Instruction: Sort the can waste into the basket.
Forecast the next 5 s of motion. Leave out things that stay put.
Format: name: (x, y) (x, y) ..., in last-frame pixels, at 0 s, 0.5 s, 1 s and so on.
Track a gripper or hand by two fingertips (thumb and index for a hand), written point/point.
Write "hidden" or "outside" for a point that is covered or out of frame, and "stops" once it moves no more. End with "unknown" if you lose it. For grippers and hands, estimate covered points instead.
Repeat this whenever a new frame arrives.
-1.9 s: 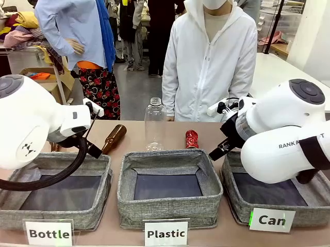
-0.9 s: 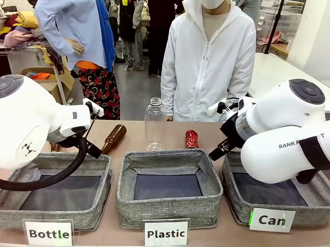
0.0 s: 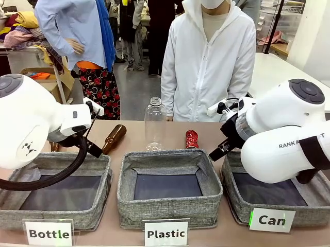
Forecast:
hand on the left: (171, 126)/(169, 130) (171, 126)/(169, 130) (171, 126)/(168, 130) outside outside outside (169, 125)/(166, 130) (143, 115)/(138, 120) (99, 111)/(90, 115) (68, 134)/(51, 135) (74, 132)/(57, 134)
robot's left gripper: (100, 156)/(82, 144) (117, 140)/(101, 132) (65, 132)/(70, 136) (0, 106)/(13, 122) (6, 98)/(13, 118) stops
robot's right gripper: (228, 145)/(210, 157) (227, 135)/(208, 139) (256, 130)/(252, 116) (316, 129)/(316, 108) outside outside outside (327, 121)/(310, 105) (303, 123)/(279, 120) (304, 122)/(279, 118) (288, 125)/(266, 122)

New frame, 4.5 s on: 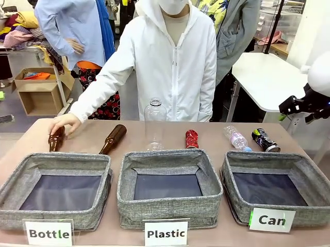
brown glass bottle: (56, 140) (62, 140) (69, 141) (75, 141) (85, 172) (89, 190) (83, 190) (77, 191) stops
crushed black can: (266, 141) (266, 141) (266, 141) (266, 141) (266, 141) (267, 140) (272, 135) (276, 130) (291, 125) (297, 142) (300, 158)
hand on the left: (68, 134)/(51, 135) (74, 132)/(57, 134) (81, 129)/(63, 134) (87, 127)/(69, 134) (94, 144)/(78, 152) (98, 154)/(83, 163) outside outside outside outside outside
robot's left gripper: (4, 98)/(13, 118) (4, 98)/(13, 118) (4, 98)/(13, 118) outside outside outside outside outside (27, 147)/(44, 162) stops
robot's right gripper: (304, 122)/(279, 118) (288, 125)/(266, 122) (277, 135)/(256, 133) (273, 141)/(253, 140) (267, 146)/(254, 145) (266, 148)/(256, 147) (265, 148)/(257, 147) (271, 137)/(265, 137) (291, 128)/(282, 128) (289, 147)/(287, 151) (296, 164)/(303, 170)

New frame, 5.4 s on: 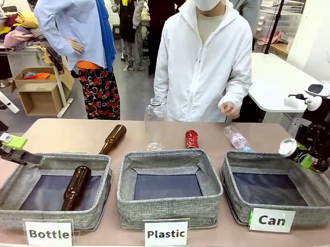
small plastic bottle with pink label and blue cap: (237, 139) (237, 139) (229, 135) (201, 132) (180, 168) (184, 182) stops
crushed black can: (301, 155) (277, 180) (260, 185) (257, 188) stops
hand on the left: outside (170, 125)/(168, 130) outside outside outside outside outside outside outside (144, 120)/(140, 122) (137, 114)/(133, 117)
hand on the right: (222, 111)/(225, 114) (225, 132)/(235, 133) (224, 124)/(235, 129) (200, 121)/(209, 128) (179, 148)/(184, 156) (182, 117)/(183, 123) outside outside outside outside outside
robot's right gripper: (295, 161)/(302, 167) (292, 157)/(305, 166) (290, 152)/(306, 164) (295, 141)/(303, 134) (296, 114)/(304, 89) (294, 110)/(303, 83) (295, 111)/(303, 85) (295, 111)/(303, 85) (283, 111)/(284, 86) (237, 111)/(217, 99) (225, 123)/(203, 119)

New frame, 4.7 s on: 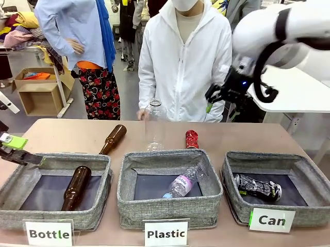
brown glass bottle: (75, 191) (75, 191) (75, 191) (75, 191) (75, 191) (76, 191) (79, 191) (83, 192) stops
brown glass bottle: (113, 140) (113, 140) (116, 136) (118, 129) (96, 125) (63, 149) (59, 174) (62, 190) stops
crushed red can: (192, 140) (192, 140) (192, 140) (192, 140) (192, 140) (192, 140) (192, 140) (194, 141) (198, 139) (206, 132) (225, 126)
hand on the left: (144, 120)/(140, 122) (132, 110)/(128, 113) (130, 116)/(122, 119) (127, 119)/(114, 121) (110, 119)/(94, 116) (82, 135)/(67, 129) (74, 145)/(60, 151) (83, 132)/(71, 139) outside outside outside
robot's left gripper: (26, 147)/(43, 161) (26, 147)/(43, 161) (26, 147)/(43, 161) (26, 147)/(43, 161) (26, 147)/(43, 161) outside outside outside outside outside (29, 199)/(47, 198)
robot's right gripper: (229, 120)/(207, 113) (226, 123)/(203, 119) (218, 128)/(195, 125) (208, 138)/(187, 137) (211, 138)/(189, 136) (207, 143)/(186, 140) (201, 147)/(185, 145) (198, 148)/(189, 147) (195, 148)/(192, 148) (200, 138)/(200, 138) (217, 131)/(217, 131)

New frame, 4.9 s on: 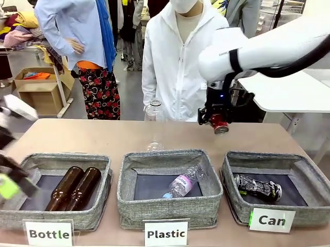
large clear plastic bottle: (155, 126) (155, 126) (155, 126) (155, 126) (155, 126) (154, 118) (156, 115) (167, 153) (162, 181) stops
crushed red can: (219, 123) (251, 134) (266, 142) (269, 148) (272, 154) (271, 165) (268, 176) stops
small plastic bottle with pink label and blue cap: (184, 183) (184, 183) (184, 183) (184, 183) (184, 183) (184, 183) (184, 183) (186, 183) (193, 182) (189, 180) (189, 180)
hand on the left: outside outside outside outside (167, 134)/(137, 129) (164, 131)/(136, 129) (161, 132)/(135, 134) (164, 149)/(140, 156) (163, 144)/(148, 150) (165, 111)/(161, 114) (154, 123)/(151, 127)
robot's left gripper: (11, 195)/(34, 193) (62, 173)/(71, 177) (68, 143)/(72, 154) (68, 150)/(73, 159) stops
robot's right gripper: (212, 131)/(212, 131) (241, 141)/(241, 141) (266, 160)/(266, 160) (268, 166)/(268, 166) (266, 158)/(272, 170) (265, 158)/(271, 170) (264, 156)/(270, 170) (268, 154)/(267, 148) (263, 137)/(264, 112) (262, 130)/(268, 104) (262, 132)/(267, 105)

